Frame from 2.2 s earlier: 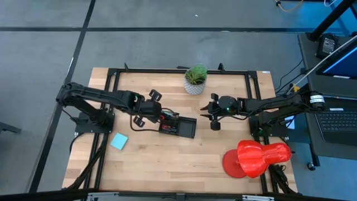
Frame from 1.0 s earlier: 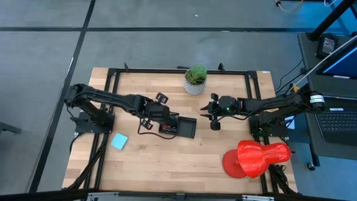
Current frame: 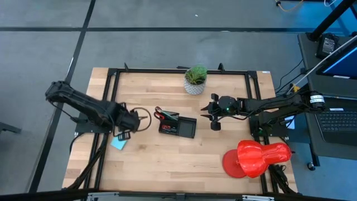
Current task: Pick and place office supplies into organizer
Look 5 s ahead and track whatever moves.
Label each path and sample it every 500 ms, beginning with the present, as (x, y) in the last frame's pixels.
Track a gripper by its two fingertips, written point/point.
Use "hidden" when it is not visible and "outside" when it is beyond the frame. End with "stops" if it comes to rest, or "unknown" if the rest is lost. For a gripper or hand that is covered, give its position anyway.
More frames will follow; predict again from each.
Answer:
light blue sticky note pad: (119, 141) (119, 141) hidden hidden (154, 162) (161, 161) (165, 160) stops
robot's left gripper: (127, 122)/(128, 125) (122, 137)/(122, 137) (119, 143)/(119, 143) (126, 149)/(126, 149) (148, 159)/(148, 159) (161, 162)/(161, 162) (163, 160)/(163, 160) stops
robot's right gripper: (201, 116)/(201, 111) (199, 114)/(199, 109) (199, 114)/(199, 109) (199, 127)/(199, 121) (199, 144)/(197, 139) (191, 159)/(188, 154) (178, 166)/(175, 162) (172, 160)/(169, 157) (169, 158)/(166, 154) (168, 163)/(166, 159) (168, 163)/(165, 159)

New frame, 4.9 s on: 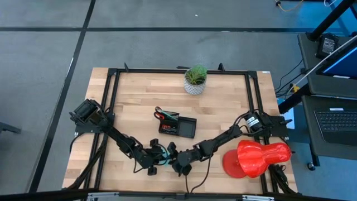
light blue sticky note pad: (165, 157) (165, 157) (166, 156) (166, 155) (173, 148) (182, 132) (185, 127) hidden hidden (187, 127) (187, 128)
robot's left gripper: (165, 159)/(165, 159) (165, 159)/(165, 159) (165, 158)/(165, 158) (165, 154)/(165, 154) (159, 143)/(159, 144) (160, 137)/(160, 137) (160, 138)/(160, 138) (160, 138)/(160, 138) (158, 139)/(158, 139) stops
robot's right gripper: (168, 163)/(165, 159) (167, 162)/(166, 160) (167, 161)/(167, 161) (167, 160)/(167, 160) (172, 149)/(172, 149) (181, 130)/(181, 130) (186, 123)/(186, 123) (187, 122)/(187, 122) (187, 126)/(187, 125) (186, 127)/(186, 126) (185, 128)/(186, 125)

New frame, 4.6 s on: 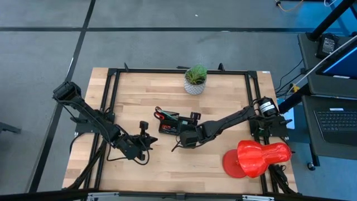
robot's left gripper: (158, 139)/(158, 139) (158, 140)/(157, 141) (157, 140)/(157, 141) (161, 131)/(161, 131) (146, 116)/(146, 117) (138, 109)/(138, 109) (137, 107)/(137, 107) (138, 106)/(138, 107) (141, 107)/(141, 107) stops
robot's right gripper: (186, 127)/(186, 126) (184, 129)/(185, 125) (188, 127)/(188, 122) (185, 130)/(185, 125) (200, 123)/(200, 118) (216, 112)/(216, 107) (223, 112)/(223, 108) (228, 112)/(227, 107) (228, 112)/(227, 107) (227, 112)/(227, 107) (224, 114)/(224, 109)

